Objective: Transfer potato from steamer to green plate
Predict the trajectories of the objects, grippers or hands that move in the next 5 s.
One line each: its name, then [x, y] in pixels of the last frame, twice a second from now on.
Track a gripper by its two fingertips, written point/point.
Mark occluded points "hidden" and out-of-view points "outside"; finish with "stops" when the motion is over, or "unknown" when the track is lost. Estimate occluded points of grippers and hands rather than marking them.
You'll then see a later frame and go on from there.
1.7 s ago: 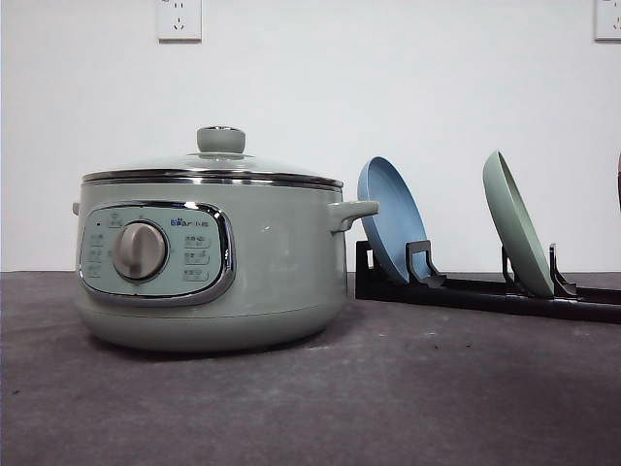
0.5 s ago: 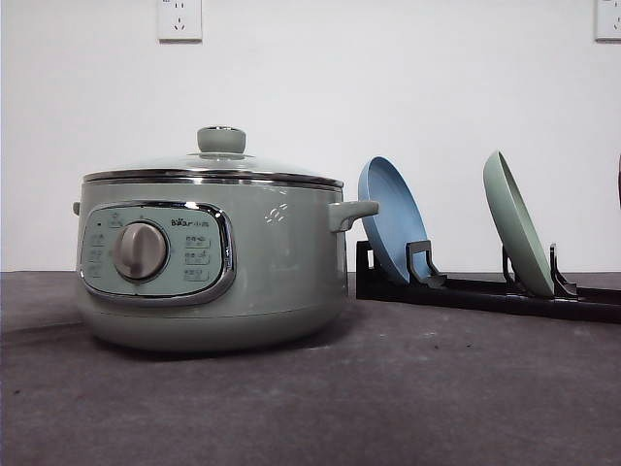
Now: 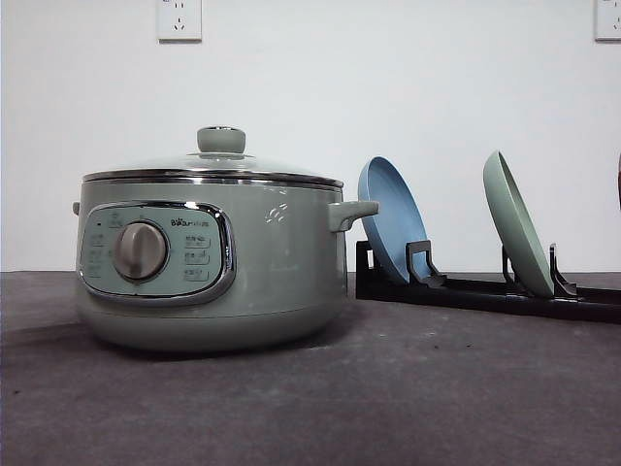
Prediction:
green plate: [518, 225] [518, 225] [518, 225] [518, 225] [518, 225] [518, 225] [518, 225] [518, 225] [519, 199] [534, 94] [575, 45]
right gripper: outside outside outside outside outside [462, 130]/[523, 160] [469, 152]/[507, 171] [477, 168]/[503, 173] [483, 142]/[494, 142] [492, 37]/[503, 36] outside

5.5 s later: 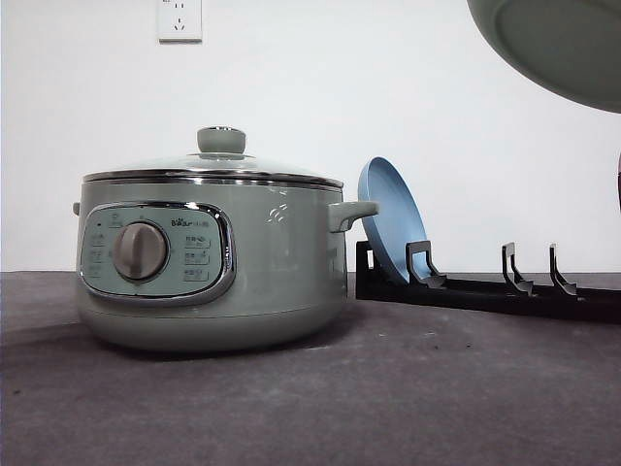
green plate: [587, 24] [571, 168] [553, 322] [546, 372] [548, 386] stops
left gripper: outside outside outside outside outside outside outside [126, 34]/[199, 0] [153, 73]/[227, 45] [185, 131]/[260, 111] [193, 150]/[260, 136]
right gripper: outside outside [514, 328]/[532, 309] [486, 408]/[512, 376] [423, 349]/[485, 324] outside outside outside outside outside outside

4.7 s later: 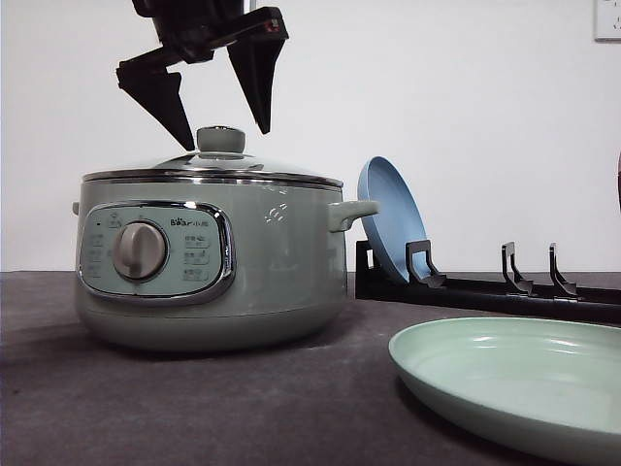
glass steamer lid: [215, 166] [215, 166] [215, 166] [215, 166] [219, 129] [203, 113] [104, 100] [12, 98] [4, 100] stops
left gripper: [191, 149]/[266, 132] [194, 150]/[257, 139] [198, 151]/[248, 146] [200, 151]/[244, 149] [201, 108]/[246, 103] [186, 88]/[230, 84] [84, 74]/[130, 73] [0, 71]/[24, 70] [0, 72]/[11, 71] stops
right gripper: outside outside outside outside outside outside outside outside [466, 0]/[527, 4] [262, 0]/[325, 67] [190, 134]/[255, 160]

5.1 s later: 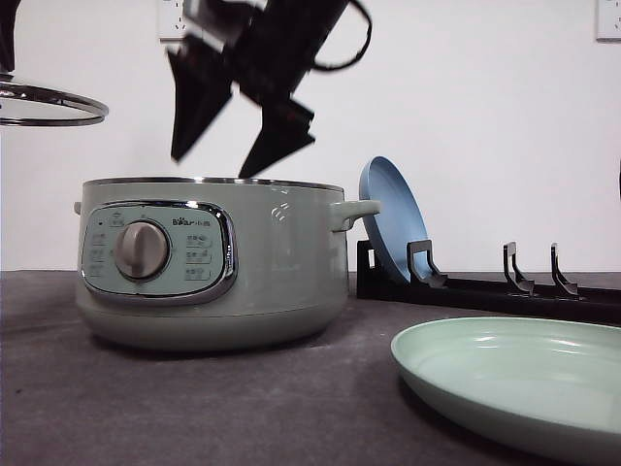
brown potato: hidden hidden hidden hidden [281, 73] [345, 24] [429, 70] [517, 186] [587, 279] [591, 336] [604, 353]
left gripper: [0, 72]/[11, 71] [0, 72]/[11, 71] [0, 72]/[11, 71] [0, 72]/[11, 71] [0, 72]/[11, 71] [0, 72]/[11, 71] [0, 71]/[14, 71] [0, 71]/[19, 70] [0, 70]/[24, 70] stops
right gripper: [176, 160]/[241, 179] [177, 223]/[239, 237] [178, 244]/[230, 255] [192, 232]/[230, 238] [240, 115]/[274, 115] outside outside outside [556, 285]/[613, 282] [560, 345]/[616, 336] [543, 344]/[619, 340]

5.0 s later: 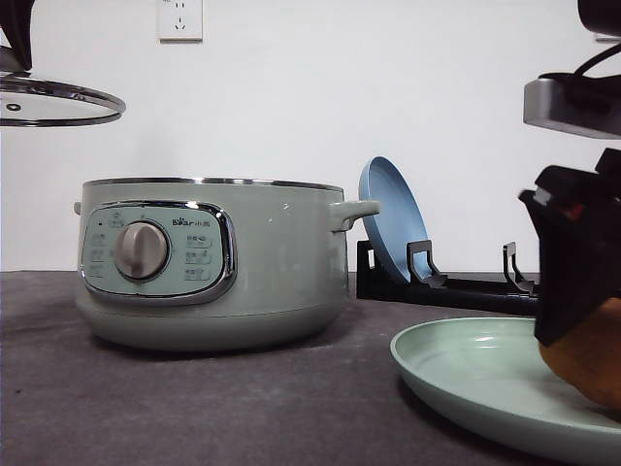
glass steamer lid: [14, 97] [17, 96] [37, 94] [87, 90] [159, 82] [203, 91] [202, 127] [204, 145] [207, 152] [211, 158] [215, 163]
left gripper: [0, 70]/[28, 70] [0, 69]/[33, 70] [14, 67]/[58, 69] [65, 61]/[113, 63] [137, 47]/[187, 50] [182, 54]/[232, 59] [185, 93]/[235, 99] [188, 115]/[237, 121] [192, 125]/[240, 130] [196, 136]/[242, 138] [200, 145]/[245, 145]
right gripper: [543, 344]/[619, 340] [506, 214]/[611, 230] outside outside outside outside outside outside outside outside outside

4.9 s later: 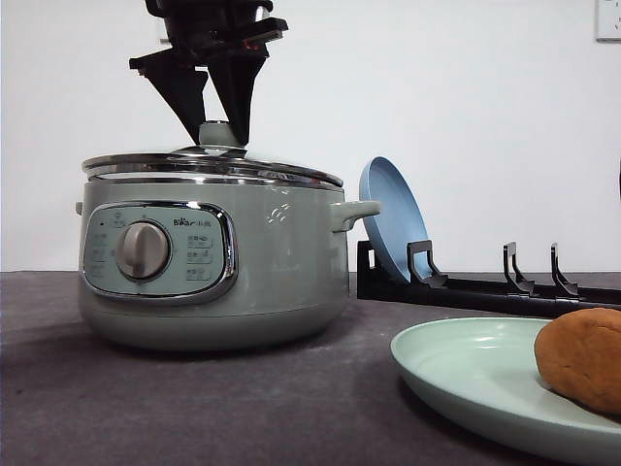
glass steamer lid: [214, 163] [216, 164] [218, 164] [220, 165] [219, 165] [217, 164] [212, 154] [220, 147] [221, 161] [220, 166] [220, 166]
left gripper: [200, 145]/[244, 145] [201, 147]/[246, 146] [202, 148]/[248, 147] [203, 148]/[249, 147] [203, 148]/[248, 146] [202, 146]/[246, 145] [197, 131]/[243, 130] [204, 123]/[249, 121] [205, 143]/[250, 142] [205, 152]/[249, 149] [181, 119]/[246, 107]

